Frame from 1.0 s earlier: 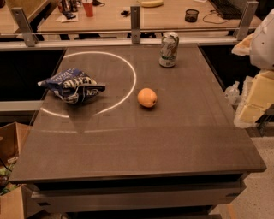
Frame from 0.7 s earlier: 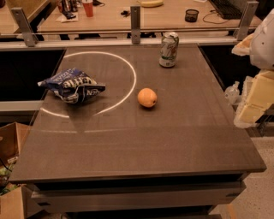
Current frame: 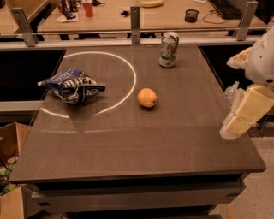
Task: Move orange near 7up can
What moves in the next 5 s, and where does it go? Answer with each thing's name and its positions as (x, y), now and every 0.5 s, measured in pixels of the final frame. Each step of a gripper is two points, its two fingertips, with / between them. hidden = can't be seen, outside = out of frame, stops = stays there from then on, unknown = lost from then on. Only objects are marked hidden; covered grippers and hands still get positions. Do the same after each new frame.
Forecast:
robot gripper: (225, 136)/(229, 63) (208, 140)/(224, 72) (190, 145)/(220, 81) (177, 146)/(219, 88) (173, 142)/(221, 91) (169, 140)/(220, 94) (155, 137)/(209, 97) (139, 131)/(196, 97) (128, 123)/(187, 94) (121, 120)/(178, 92) (119, 116)/(174, 89)

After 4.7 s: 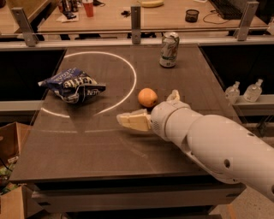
orange: (147, 98) (147, 98) (147, 98) (147, 98) (147, 98) (147, 92) (151, 88) (157, 85) (164, 83) (163, 78) (165, 71)
robot gripper: (119, 118)/(175, 92) (119, 114)/(173, 88) (121, 111)/(175, 86) (125, 108)/(175, 85) (134, 101)/(162, 89) (135, 95)/(158, 84) (140, 91)/(161, 81) (146, 88)/(167, 79) (152, 86)/(173, 76) (152, 80)/(172, 72) (154, 74)/(175, 67)

